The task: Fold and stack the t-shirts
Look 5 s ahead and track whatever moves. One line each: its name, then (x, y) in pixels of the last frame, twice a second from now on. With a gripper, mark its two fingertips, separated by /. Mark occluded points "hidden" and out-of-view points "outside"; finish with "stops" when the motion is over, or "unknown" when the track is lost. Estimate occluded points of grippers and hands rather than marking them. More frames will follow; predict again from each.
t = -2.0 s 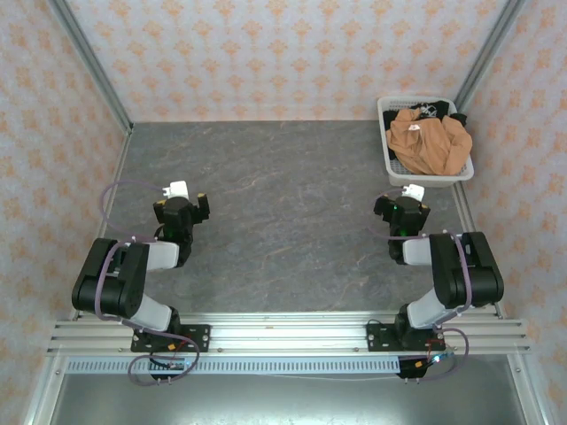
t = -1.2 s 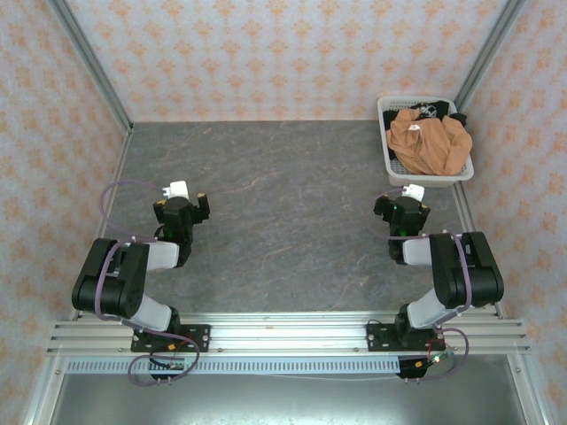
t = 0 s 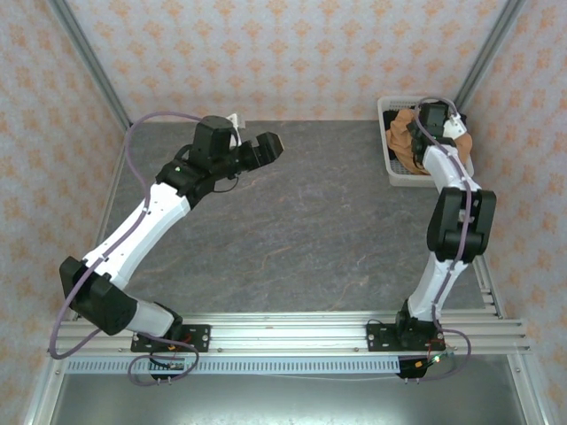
orange printed t-shirt: (429, 143) (429, 143) (411, 124) (393, 104) (318, 155) (244, 205) (244, 205) (246, 209) (239, 219) (231, 228) (229, 232)
robot's left gripper: (252, 155)/(278, 144) (244, 160)/(269, 150) (238, 173)/(261, 165) (224, 177)/(249, 168) (174, 193)/(201, 179) (209, 226)/(237, 213) (253, 228)/(271, 223) (256, 203)/(256, 203) (185, 203)/(185, 203) (180, 216)/(180, 216) (181, 218)/(181, 218)
robot's right gripper: (421, 127)/(437, 152) (419, 140)/(420, 143) (427, 97)/(427, 97) (393, 24)/(393, 24) (226, 153)/(246, 154) (299, 196)/(316, 204) (322, 218)/(337, 229) (327, 227)/(340, 238) (290, 232)/(301, 244) (283, 261)/(294, 276) (291, 279)/(291, 279)

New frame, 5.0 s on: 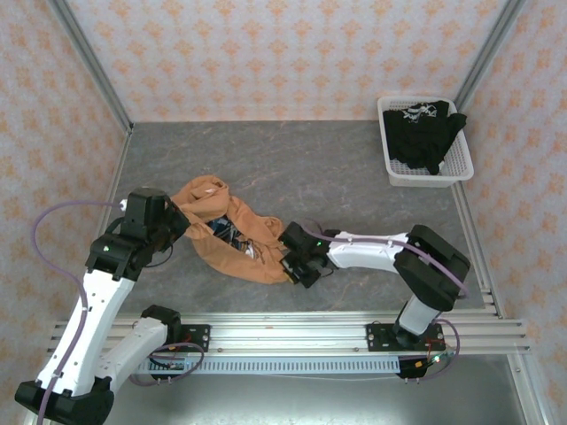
orange printed t-shirt: (229, 232) (235, 186) (246, 168) (258, 145) (267, 101) (281, 119) (294, 182) (298, 188) (296, 196) (280, 208) (280, 209)
robot's left gripper: (181, 218)/(181, 218) (164, 162)/(164, 162) (123, 120)/(123, 120) (161, 50)/(161, 50) (159, 16)/(159, 16) (204, 176)/(214, 166) (198, 257)/(213, 240) (223, 263)/(236, 252) (208, 265)/(208, 265) (193, 274)/(193, 274) (196, 277)/(196, 277)
robot's right gripper: (290, 276)/(290, 276) (325, 151)/(325, 151) (378, 120)/(378, 120) (379, 72)/(379, 72) (384, 20)/(384, 20) (380, 146)/(380, 146) (382, 228)/(382, 228) (394, 242)/(397, 245) (392, 250)/(399, 258) (373, 267)/(381, 278) (364, 271)/(370, 280)

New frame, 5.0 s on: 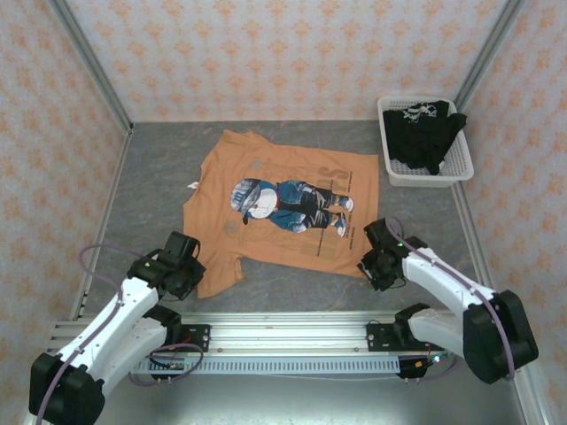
orange printed t-shirt: (280, 209) (283, 210) (289, 209) (292, 202) (291, 197) (291, 196) (291, 195) (290, 194) (290, 194) (288, 194) (285, 196)
robot's left gripper: (196, 277)/(196, 277) (208, 278)/(208, 278) (220, 248)/(220, 248) (223, 205)/(223, 205) (222, 185)/(222, 185) (218, 181)/(218, 181) (216, 178)/(216, 178) (196, 177)/(213, 167) (181, 238)/(196, 225) (194, 234)/(203, 223) (196, 216)/(196, 216)
robot's right gripper: (364, 271)/(371, 280) (379, 265)/(379, 265) (387, 265)/(387, 265) (389, 252)/(389, 252) (384, 235)/(384, 235) (387, 229)/(387, 229) (383, 217)/(383, 217) (380, 197)/(390, 210) (376, 236)/(390, 253) (375, 237)/(385, 250) (383, 227)/(383, 227)

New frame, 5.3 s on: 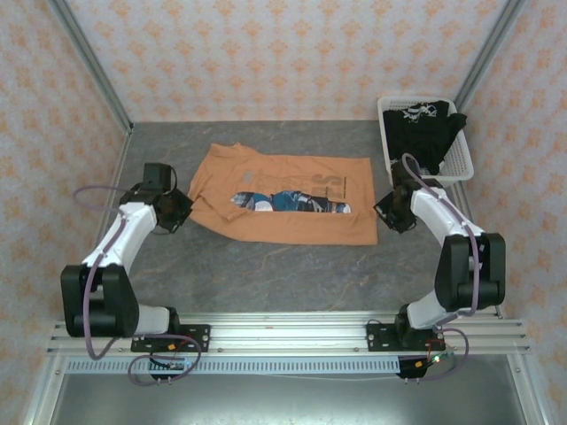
orange printed t-shirt: (283, 197) (275, 212) (272, 213) (278, 225) (279, 233) stops
robot's left gripper: (186, 214)/(186, 214) (184, 260)/(184, 260) (178, 259)/(178, 259) (177, 263)/(177, 263) (162, 270)/(176, 254) (215, 265)/(225, 250) (225, 263)/(227, 260) (232, 234)/(232, 234) (248, 218)/(254, 216) (213, 234)/(233, 224) (217, 243)/(230, 231)
robot's right gripper: (386, 221)/(386, 221) (376, 250)/(376, 251) (367, 233)/(370, 236) (377, 260)/(380, 263) (376, 252)/(385, 263) (325, 222)/(339, 231) (325, 222)/(338, 232) (326, 222)/(340, 232) (328, 224)/(341, 234) (327, 226)/(340, 236) (325, 228)/(339, 238)

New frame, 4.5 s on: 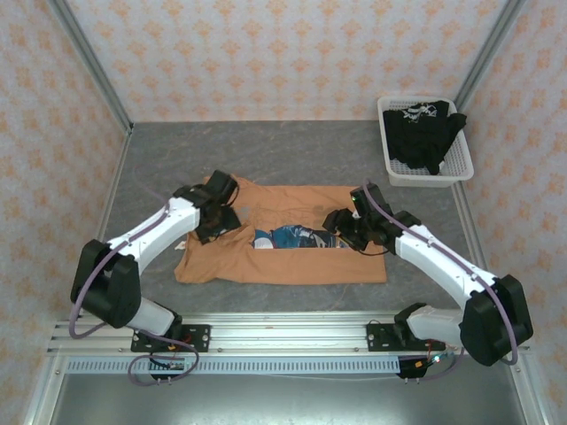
robot's left gripper: (212, 235)/(232, 225) (217, 243)/(230, 231) (220, 224)/(220, 224) (217, 215)/(217, 215) (214, 215)/(226, 204) (238, 227)/(249, 218) (248, 224)/(256, 219) (254, 225)/(254, 225) (243, 223)/(259, 216) (198, 263)/(202, 259) (180, 272)/(182, 270)
robot's right gripper: (327, 226)/(340, 236) (325, 228)/(339, 238) (325, 227)/(339, 237) (325, 227)/(339, 237) (327, 232)/(340, 242) (323, 231)/(336, 241) (320, 227)/(334, 237) (320, 227)/(334, 237) (330, 229)/(343, 240) (361, 253)/(370, 262) (368, 263)/(375, 271)

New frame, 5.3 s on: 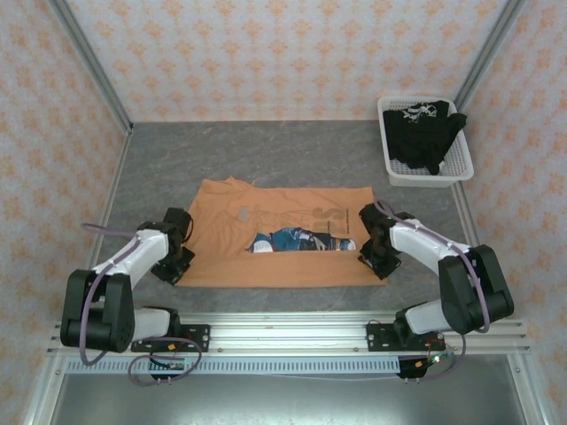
orange printed t-shirt: (279, 236) (278, 237) (277, 239) (277, 239) (277, 239) (277, 239) (277, 241) (276, 242) (271, 243) (266, 244) (263, 244)
robot's left gripper: (176, 276)/(178, 274) (160, 276)/(166, 267) (183, 181)/(194, 170) (207, 178)/(219, 172) (212, 191)/(222, 188) (215, 190)/(215, 190) (215, 211)/(215, 211) (213, 206)/(213, 206) (187, 201)/(187, 201) (178, 191)/(178, 191) (179, 192)/(179, 192)
robot's right gripper: (368, 266)/(377, 274) (362, 269)/(374, 278) (357, 204)/(372, 213) (352, 195)/(368, 204) (349, 195)/(364, 203) (349, 200)/(364, 208) (360, 189)/(374, 195) (365, 189)/(378, 192) (361, 188)/(374, 192) (342, 178)/(355, 182) (334, 186)/(344, 188)

